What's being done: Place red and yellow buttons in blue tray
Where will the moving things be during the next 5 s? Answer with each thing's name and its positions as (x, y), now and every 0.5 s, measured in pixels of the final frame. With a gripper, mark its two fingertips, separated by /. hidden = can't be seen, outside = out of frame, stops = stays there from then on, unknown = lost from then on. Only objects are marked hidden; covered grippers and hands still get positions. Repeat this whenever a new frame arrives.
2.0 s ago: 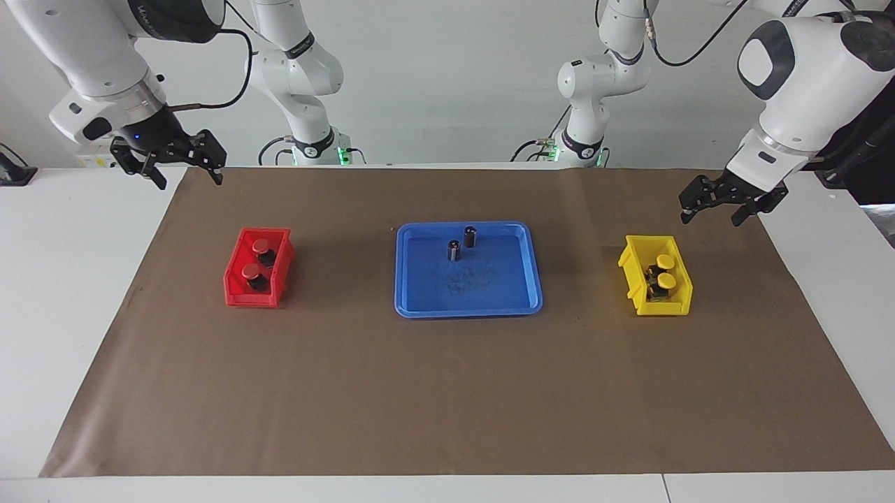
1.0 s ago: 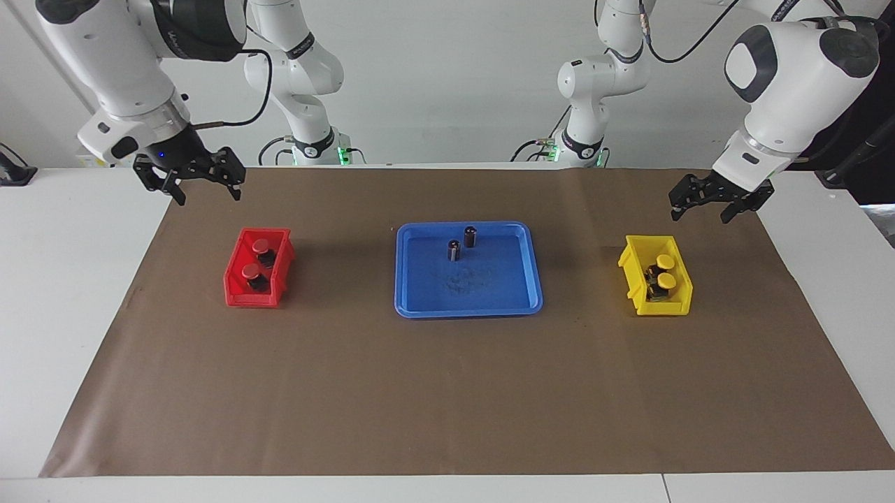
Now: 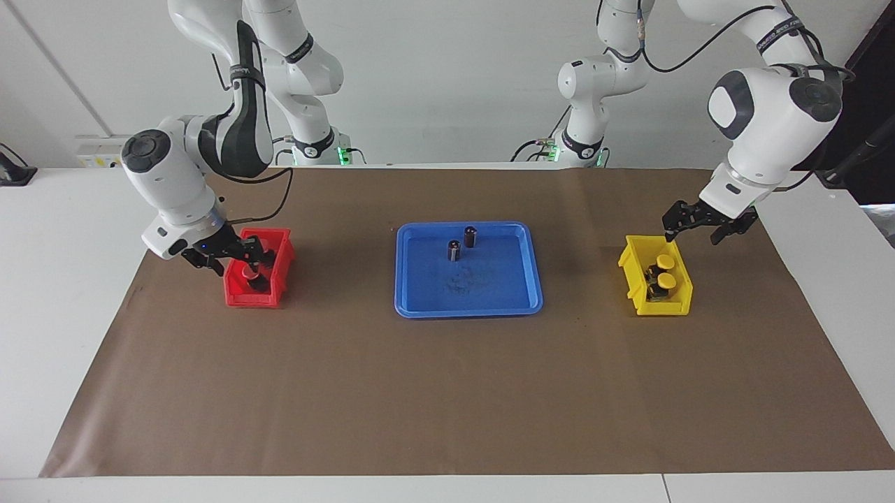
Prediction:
red push button: (255, 277) (255, 277) (255, 277) (253, 274) (266, 267) (367, 271) (437, 286) (442, 292) stops
yellow push button: (660, 267) (660, 267) (660, 267) (660, 267) (660, 267) (660, 267) (660, 267) (660, 267) (660, 266) (665, 239) (589, 246)
robot's left gripper: (671, 240)/(713, 242) (667, 254)/(699, 255) (658, 264)/(686, 265) (654, 265)/(683, 265) (651, 265)/(679, 265) (649, 264)/(677, 264) (647, 265)/(675, 265) (651, 266)/(668, 266) (650, 263)/(666, 262) (660, 235)/(678, 236) (588, 233)/(607, 233)
robot's right gripper: (222, 273)/(255, 270) (232, 276)/(259, 273) (238, 277)/(264, 274) (246, 277)/(263, 275) (240, 263)/(260, 260) (371, 264)/(391, 263) (431, 285)/(449, 284) (433, 291)/(450, 291) (426, 287)/(455, 287) (350, 280)/(389, 279) (229, 261)/(263, 255)

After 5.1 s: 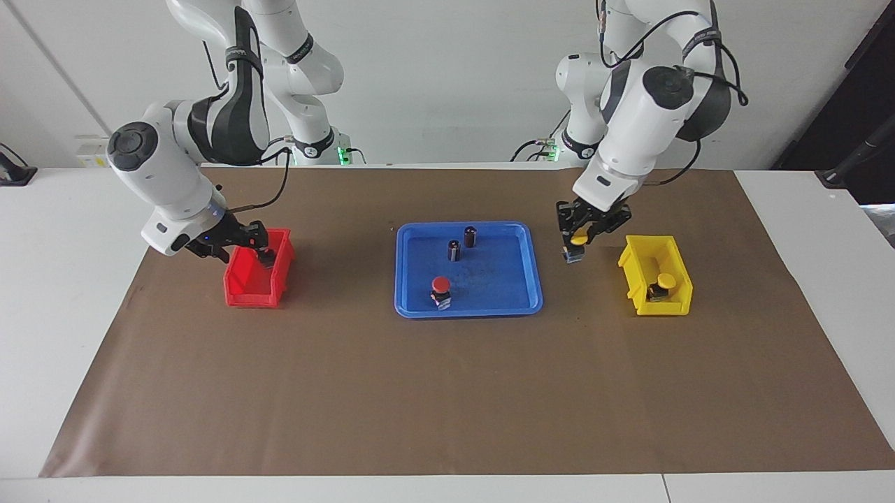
red push button: (263, 251) (263, 251) (263, 251) (263, 251) (263, 251) (263, 251) (261, 250) (273, 248) (351, 259) (391, 269) (404, 277)
yellow push button: (576, 247) (532, 286) (502, 289) (487, 287) stops
robot's left gripper: (570, 240)/(588, 241) (524, 282)/(542, 283) (490, 285)/(507, 288) (478, 283)/(495, 285) (476, 284)/(493, 286) (472, 282)/(497, 286) (479, 253)/(506, 255) (595, 213)/(625, 215) (655, 251)/(687, 254) (652, 269)/(682, 271) (658, 275)/(688, 277)
robot's right gripper: (228, 260)/(262, 254) (242, 258)/(272, 252) (249, 257)/(276, 252) (246, 255)/(272, 250) (248, 253)/(270, 249) (251, 252)/(271, 248) (253, 251)/(269, 248) (252, 242)/(271, 238) (355, 258)/(374, 256) (385, 274)/(403, 272) (401, 281)/(419, 279)

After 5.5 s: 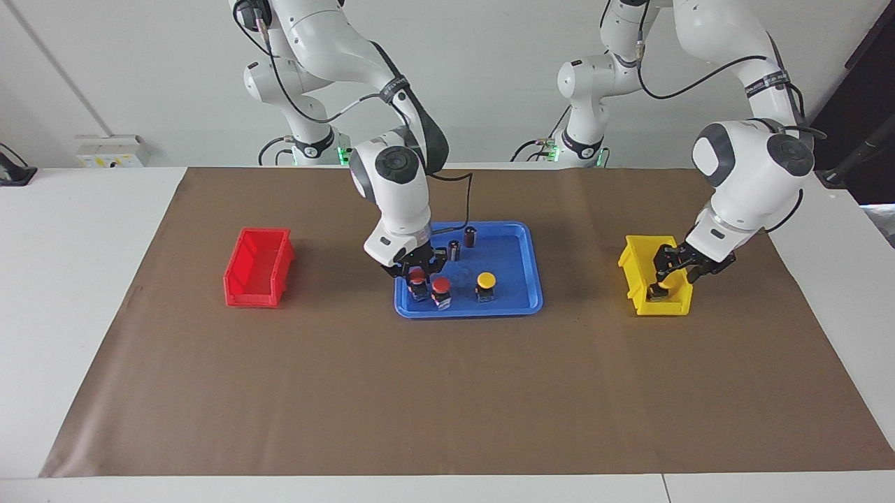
yellow push button: (661, 286) (661, 286) (661, 286) (661, 286) (661, 285) (651, 260) (606, 255) (538, 288) (524, 287) (518, 284) (516, 286)
robot's left gripper: (661, 280)/(690, 281) (670, 288)/(691, 289) (664, 287)/(691, 288) (654, 282)/(680, 283) (656, 282)/(673, 283) (656, 251)/(674, 252) (576, 232)/(595, 232) (531, 279)/(549, 280) (515, 281)/(532, 283) (510, 276)/(527, 278) (508, 283)/(525, 284)
robot's right gripper: (409, 283)/(426, 281) (406, 284)/(430, 282) (397, 279)/(427, 277) (367, 248)/(402, 248) (275, 196)/(324, 201) (181, 190)/(232, 193) (178, 186)/(228, 189) stops

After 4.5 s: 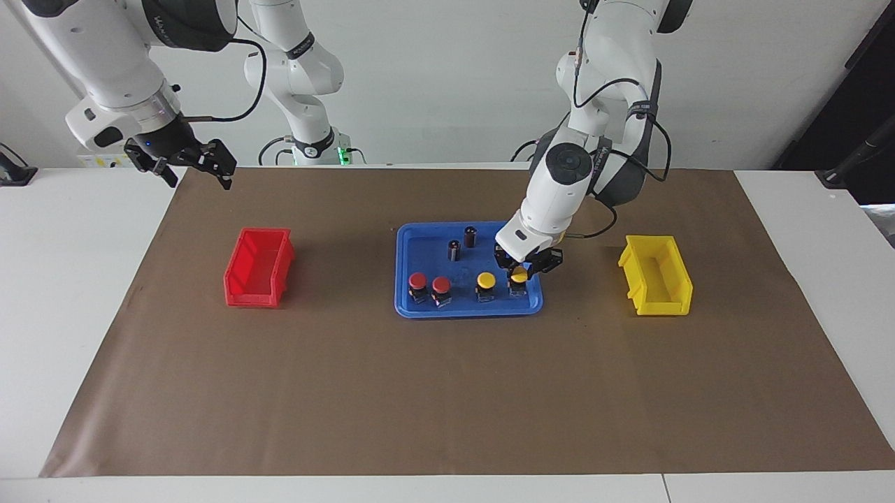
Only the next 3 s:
robot's left gripper: (510, 276)/(527, 278) (508, 283)/(525, 284) (503, 281)/(531, 284) (505, 270)/(534, 273) (559, 227)/(602, 227) (661, 221)/(704, 217) (679, 222)/(722, 216)

